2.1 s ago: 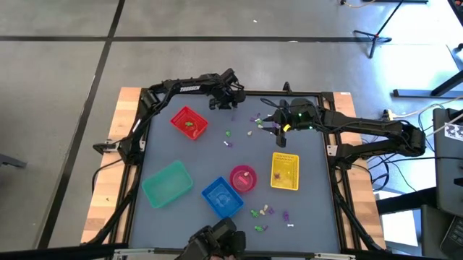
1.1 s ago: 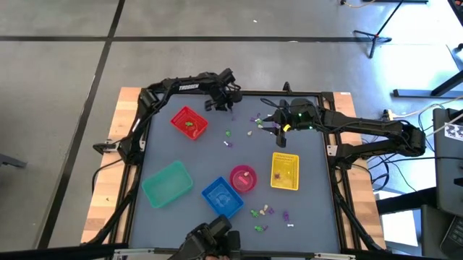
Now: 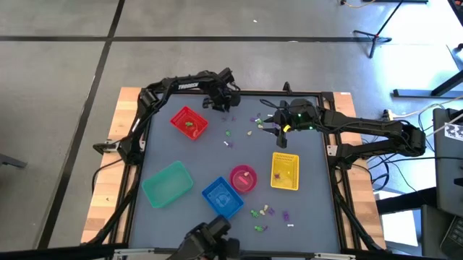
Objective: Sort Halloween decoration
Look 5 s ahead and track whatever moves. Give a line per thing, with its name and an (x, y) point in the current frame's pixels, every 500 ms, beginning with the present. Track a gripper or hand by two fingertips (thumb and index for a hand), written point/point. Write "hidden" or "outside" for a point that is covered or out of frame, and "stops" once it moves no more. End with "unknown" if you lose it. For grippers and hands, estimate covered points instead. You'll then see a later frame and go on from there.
robot's left gripper: (226, 112)/(230, 112) (222, 111)/(224, 113) (225, 117)/(225, 121) (225, 116)/(225, 120) (225, 116)/(225, 119) (222, 120)/(223, 123) (222, 120)/(222, 123) (222, 122)/(222, 123) (227, 116)/(229, 118) (217, 116)/(223, 119) (218, 118)/(224, 120)

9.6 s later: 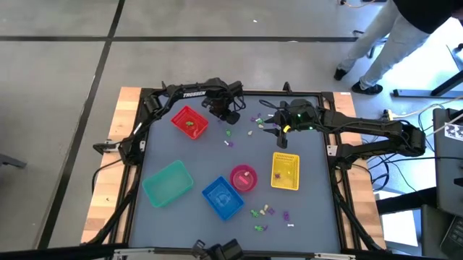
robot's left gripper: (220, 119)/(224, 121) (219, 119)/(223, 121) (219, 121)/(222, 123) (219, 120)/(223, 123) (217, 123)/(220, 125) (218, 123)/(220, 125) (219, 124)/(220, 125) (223, 123)/(224, 124) (218, 131)/(219, 132) (223, 154)/(223, 156) (223, 181)/(224, 182)

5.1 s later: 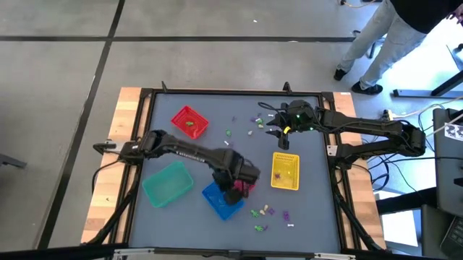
robot's left gripper: (221, 186)/(222, 187) (218, 189)/(220, 194) (222, 173)/(223, 181) (220, 149)/(221, 157) (230, 146)/(231, 153) stops
robot's right gripper: (266, 132)/(266, 125) (266, 132)/(266, 125) (266, 131)/(267, 124) (264, 124)/(266, 117) (262, 110)/(263, 104) (258, 114)/(258, 107) (260, 116)/(260, 110) (259, 117)/(260, 111) (259, 117)/(259, 111) (259, 119)/(259, 113) (259, 118)/(259, 116)

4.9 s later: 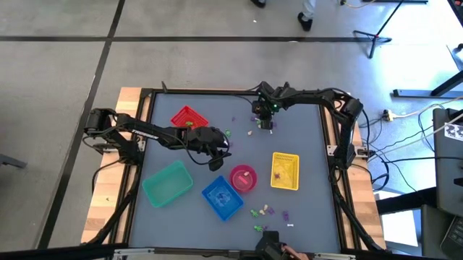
hand on the right: (283, 251)/(284, 246) (284, 251)/(285, 247) (284, 252)/(286, 248) (284, 251)/(287, 246) (284, 248)/(287, 243) (284, 248)/(286, 243) (284, 248)/(286, 244) (285, 250)/(287, 246) (285, 252)/(287, 247) (291, 255)/(293, 251) outside
robot's right gripper: (259, 118)/(259, 115) (258, 117)/(258, 116) (259, 116)/(259, 115) (258, 110)/(258, 109) (258, 110)/(259, 106) (258, 115)/(259, 109) (259, 117)/(259, 111) (259, 117)/(260, 115) (260, 116)/(260, 116) (260, 112)/(260, 112) (252, 120)/(252, 120)

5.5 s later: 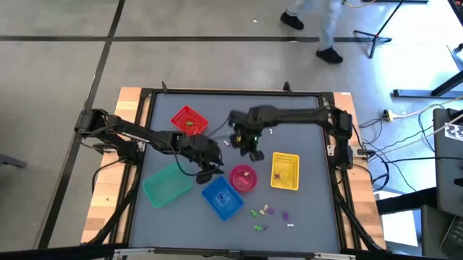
robot's left gripper: (224, 167)/(223, 174) (219, 178)/(217, 185) (218, 183)/(215, 191) (216, 183)/(214, 190) (223, 177)/(221, 185) (240, 138)/(241, 145) (240, 118)/(244, 123) (236, 119)/(240, 124) (236, 126)/(239, 131) (243, 128)/(246, 133) (251, 124)/(253, 130)
robot's right gripper: (241, 158)/(241, 158) (228, 184)/(228, 184) (223, 192)/(223, 191) (221, 193)/(218, 189) (236, 177)/(231, 171) (255, 143)/(253, 137) (255, 129)/(254, 123) (254, 123)/(254, 117) (265, 110)/(265, 104) (272, 97)/(273, 90) (250, 101)/(250, 94)

